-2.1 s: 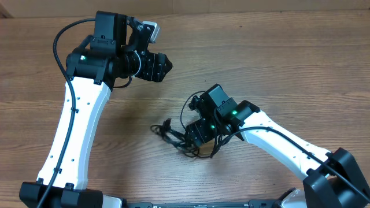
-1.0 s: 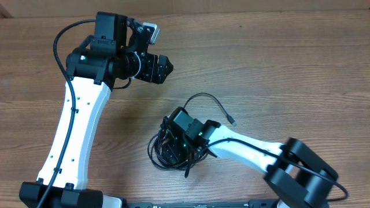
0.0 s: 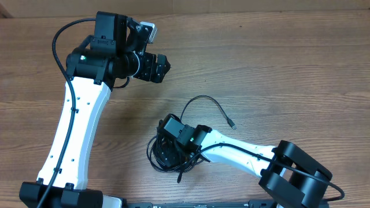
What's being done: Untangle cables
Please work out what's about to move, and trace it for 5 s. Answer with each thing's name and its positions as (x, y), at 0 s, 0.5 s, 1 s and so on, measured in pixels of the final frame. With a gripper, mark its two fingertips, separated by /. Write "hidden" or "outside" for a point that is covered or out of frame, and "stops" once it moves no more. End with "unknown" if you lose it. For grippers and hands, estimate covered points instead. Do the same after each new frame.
black cable with dark plugs: (186, 138) (186, 138) (186, 138) (190, 131) (197, 120) (205, 108) (210, 103) (210, 103) (210, 96) (203, 87) (173, 90)
long black cable with silver plugs: (175, 150) (175, 150) (175, 150) (179, 141) (185, 128) (196, 106) (204, 96) (205, 96) (205, 88) (199, 79) (173, 85)
short black USB cable: (169, 152) (169, 152) (169, 152) (173, 142) (179, 125) (193, 101) (203, 90) (204, 90) (209, 81) (219, 69) (216, 69)
robot's left gripper: (145, 61)/(169, 67) (144, 61)/(169, 67) (144, 61)/(169, 67) (145, 61)/(169, 67) (145, 61)/(168, 67) (154, 65)/(172, 68) (172, 71)/(184, 72) (187, 87)/(198, 88) (189, 91)/(196, 91) (171, 91)/(171, 91) (114, 86)/(114, 86)
robot's right gripper: (163, 156)/(179, 145) (156, 160)/(172, 147) (161, 159)/(172, 151) (159, 164)/(163, 161) (176, 148)/(176, 148) (196, 92)/(196, 92) (199, 91)/(199, 91) (199, 91)/(199, 91) (202, 82)/(202, 82) (222, 67)/(222, 67) (249, 59)/(249, 59)

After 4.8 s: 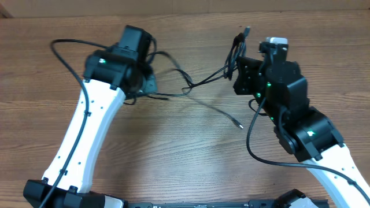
black cable with dark plugs: (188, 86) (150, 97) (146, 100) (155, 98) (155, 98) (155, 98) (155, 99) (161, 96) (172, 93) (179, 96) (186, 99)
long black cable with silver plugs: (185, 76) (156, 98) (144, 107) (142, 110) (142, 110) (142, 110) (142, 110) (148, 106) (159, 99) (165, 102) (172, 105)
short black USB cable: (232, 58) (192, 87) (177, 96) (177, 96) (177, 96) (177, 96) (177, 97) (182, 89) (192, 74) (200, 74) (208, 75)
robot's left gripper: (139, 88)/(139, 88) (83, 89)/(87, 86) (99, 77)/(105, 75) (145, 72)/(166, 74) (165, 74)/(181, 84) (168, 81)/(180, 92) (177, 91)/(178, 91) (179, 81)/(179, 81) (188, 57)/(188, 57) (201, 63)/(202, 63) (206, 65)/(206, 65)
robot's right gripper: (242, 60)/(242, 60) (256, 57)/(256, 57) (256, 63)/(256, 63) (251, 67)/(253, 67) (247, 67)/(256, 68) (247, 68)/(257, 69) (248, 69)/(256, 70) (240, 78)/(249, 79) (220, 84)/(241, 83) (213, 81)/(227, 79) (215, 82)/(228, 80)

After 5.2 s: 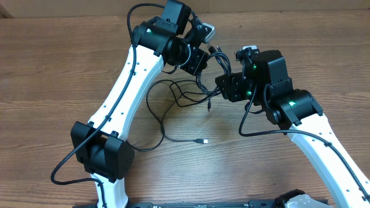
short black USB cable: (208, 76) (210, 77) (206, 75) (201, 71) (198, 66) (198, 68) (205, 76) (204, 79) (196, 81) (193, 80) (191, 78)
robot's left gripper: (205, 66)/(205, 66) (208, 67)/(208, 67) (200, 63)/(200, 63) (194, 57)/(194, 57) (185, 54)/(185, 54) (189, 56)/(189, 56) (202, 63)/(202, 63) (197, 53)/(198, 53) (172, 54)/(172, 54) (180, 56)/(180, 56) (191, 57)/(191, 57)
robot's right gripper: (219, 80)/(235, 78) (221, 80)/(234, 79) (222, 78)/(223, 77) (213, 82)/(214, 82) (222, 85)/(222, 85) (216, 79)/(234, 77) (213, 74)/(228, 69) (214, 79)/(214, 79) (207, 84)/(210, 81) (202, 86)/(216, 77) (202, 78)/(218, 69)

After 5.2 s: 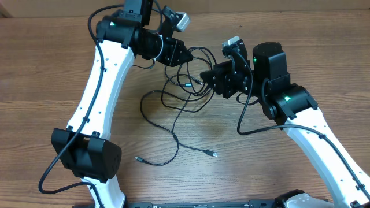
black cable with dark plugs: (188, 105) (188, 106) (203, 90) (232, 64) (281, 61) (330, 58) (355, 93) (355, 95) (350, 90) stops
long black cable with silver plugs: (171, 113) (171, 113) (191, 113) (205, 107) (210, 116) (215, 125) stops
short black USB cable: (190, 78) (194, 83) (206, 90) (211, 92) stops
robot's left gripper: (192, 58)/(192, 58) (176, 55)/(199, 63) (153, 56)/(179, 58) (151, 61)/(177, 62) (153, 63)/(179, 65) stops
robot's right gripper: (203, 75)/(213, 69) (205, 78)/(205, 78) (225, 50)/(225, 50) outside outside outside outside outside outside (312, 36)/(334, 46) (249, 66)/(269, 67)

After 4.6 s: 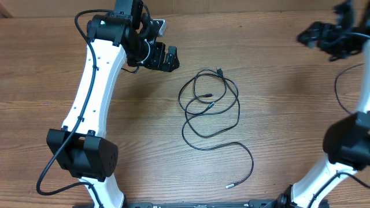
long black cable with silver plugs: (215, 125) (215, 125) (215, 125) (216, 124) (216, 124) (225, 68) (238, 28) (270, 45) (299, 39) (318, 36) (321, 38)
short black USB cable: (209, 92) (209, 92) (209, 92) (209, 92) (209, 92) (214, 90) (218, 88) stops
robot's right gripper: (293, 40)/(315, 47) (246, 71)/(265, 72) (231, 83)/(248, 81) (231, 96)/(236, 96) (235, 85)/(235, 85) outside outside outside outside outside outside/(336, 6)

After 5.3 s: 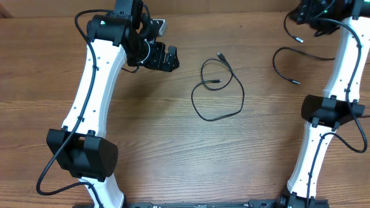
short black USB cable: (218, 88) (218, 88) (218, 88) (218, 88) (218, 88) (218, 88) (218, 88) (218, 88) (218, 88) (230, 88) (242, 87)
robot's right gripper: (288, 19)/(307, 26) (231, 47)/(252, 49) (210, 69)/(235, 69) (204, 71)/(229, 70) (200, 75)/(224, 73) (210, 91)/(235, 89) (206, 84)/(230, 83) (206, 72)/(232, 71) (207, 76)/(232, 74) (203, 82)/(227, 81) (220, 89)/(245, 86)

